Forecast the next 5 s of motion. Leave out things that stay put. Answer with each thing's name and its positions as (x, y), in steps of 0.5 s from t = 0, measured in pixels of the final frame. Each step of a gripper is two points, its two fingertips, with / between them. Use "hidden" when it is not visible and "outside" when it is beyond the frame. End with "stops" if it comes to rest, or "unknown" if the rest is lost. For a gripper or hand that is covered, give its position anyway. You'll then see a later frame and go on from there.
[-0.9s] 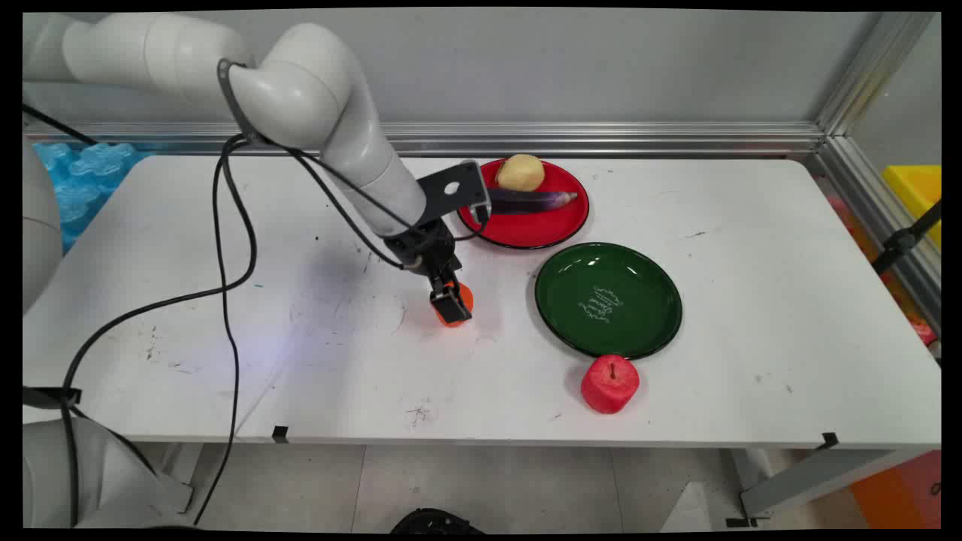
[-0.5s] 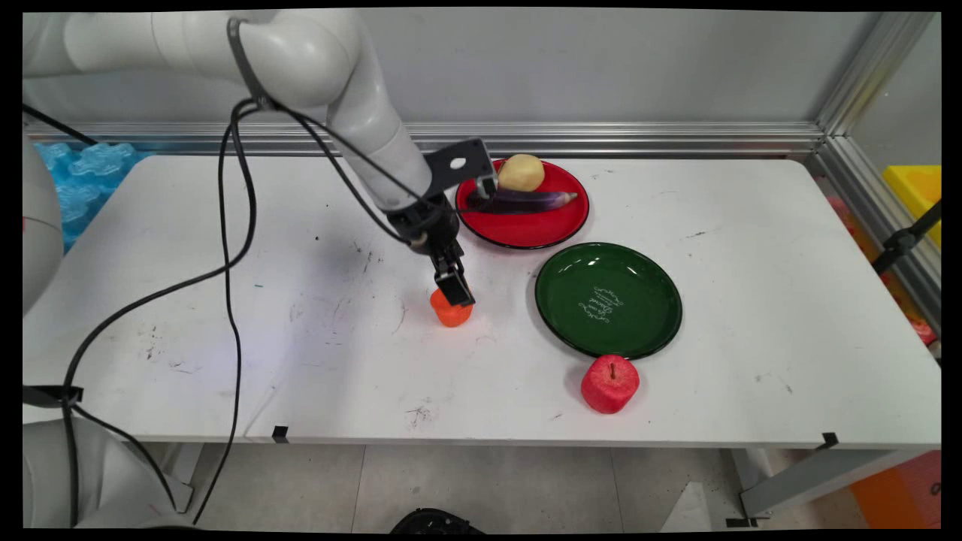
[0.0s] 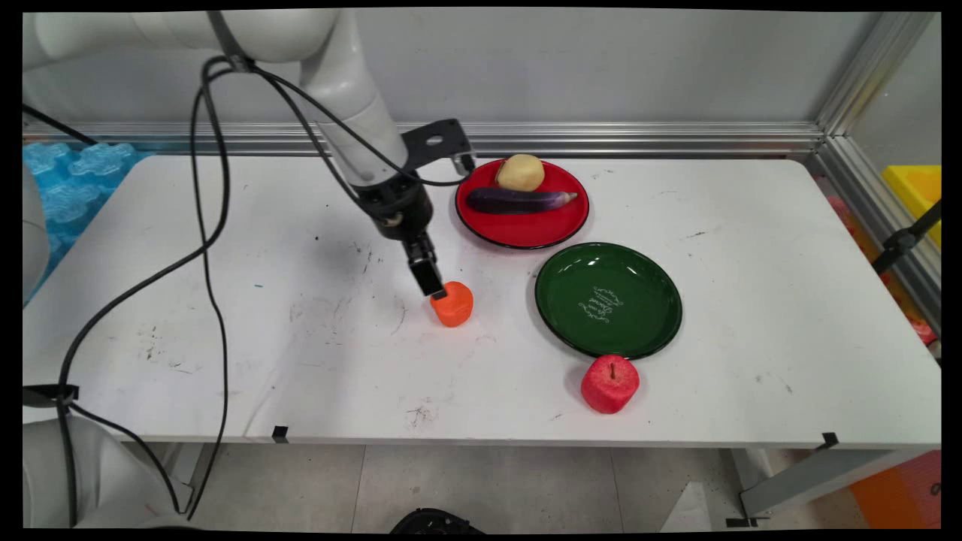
purple eggplant: (519, 201) (519, 201) (519, 201) (519, 201) (519, 201) (519, 201) (519, 200) (525, 197) (527, 198) (508, 213) (488, 228)
black robot gripper: (437, 298)/(430, 266) (398, 295)/(392, 262) (422, 265)/(416, 235) (451, 233)/(445, 206) (478, 207)/(472, 183) (486, 213)/(480, 188) (491, 216)/(486, 194) (496, 212)/(492, 195) (498, 213)/(493, 196) (476, 227)/(471, 210) (453, 242)/(449, 225)

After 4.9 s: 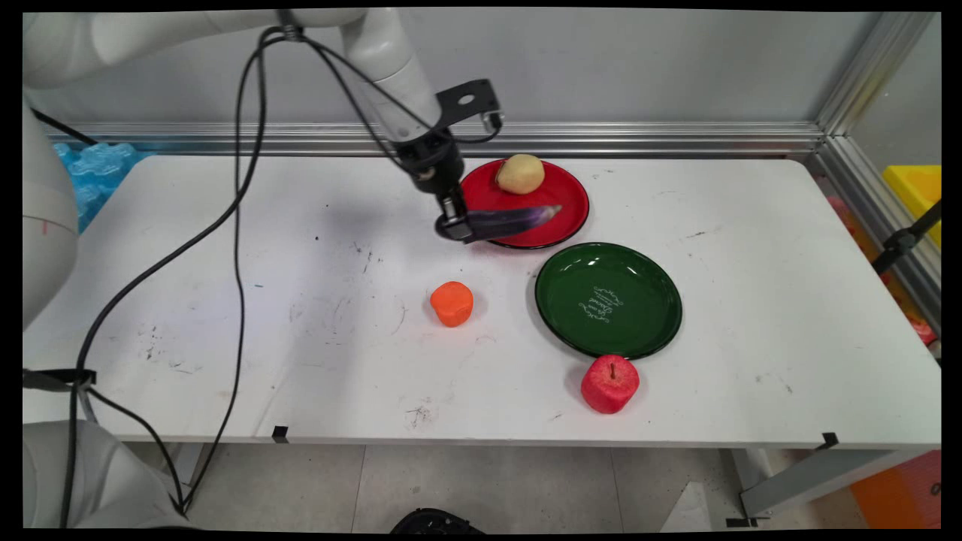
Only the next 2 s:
purple eggplant: (495, 224) (470, 240) (450, 255) (451, 262) (452, 269)
black robot gripper: (460, 237)/(455, 221) (434, 254)/(430, 236) (413, 269)/(409, 250) (419, 279)/(414, 255) (424, 287)/(418, 258)

